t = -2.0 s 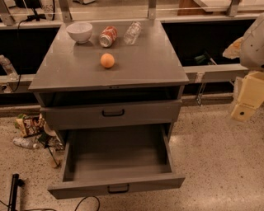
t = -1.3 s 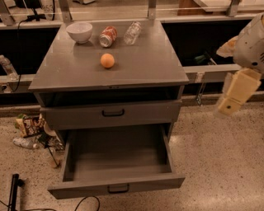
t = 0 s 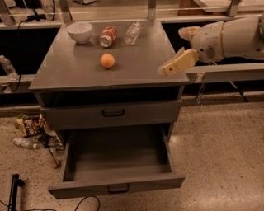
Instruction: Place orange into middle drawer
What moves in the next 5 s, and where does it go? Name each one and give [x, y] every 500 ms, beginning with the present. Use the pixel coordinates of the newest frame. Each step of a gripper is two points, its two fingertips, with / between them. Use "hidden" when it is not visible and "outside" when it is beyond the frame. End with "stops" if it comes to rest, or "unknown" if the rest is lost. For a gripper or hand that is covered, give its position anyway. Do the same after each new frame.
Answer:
orange: [108, 61] [108, 61] [108, 61] [108, 61] [108, 61] [108, 61] [108, 61] [107, 61] [104, 64] [109, 65] [114, 78]
robot gripper: [159, 72]/[179, 32] [138, 66]/[156, 28] [123, 66]/[142, 32] [113, 68]/[131, 37] [103, 69]/[120, 39] [97, 71]/[113, 42] [96, 75]/[113, 47] [95, 72]/[108, 52] [96, 68]/[103, 58] [100, 70]/[105, 58] [105, 84]/[109, 71]

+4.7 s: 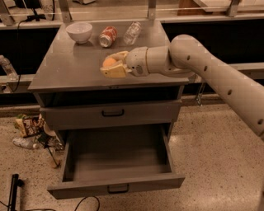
orange: [110, 65] [116, 84] [119, 110] [118, 115] [116, 127] [115, 142] [114, 154] [113, 161] [111, 161] stops
robot gripper: [101, 70]/[106, 59] [107, 90]/[111, 77] [110, 117]/[113, 102] [108, 122]/[112, 108] [108, 134]/[111, 120] [107, 149]/[110, 136] [107, 160]/[110, 148] [106, 166]/[109, 154] [104, 166]/[107, 155] [104, 164]/[107, 153] [104, 166]/[109, 151]

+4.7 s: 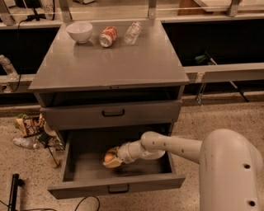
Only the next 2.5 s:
orange: [110, 159] [111, 160] [112, 161] [113, 162] stops
robot gripper: [104, 164]/[107, 152] [104, 167]/[110, 151] [105, 170]/[113, 149] [108, 171]/[117, 149] [113, 169]/[121, 153] [119, 167]/[125, 157]

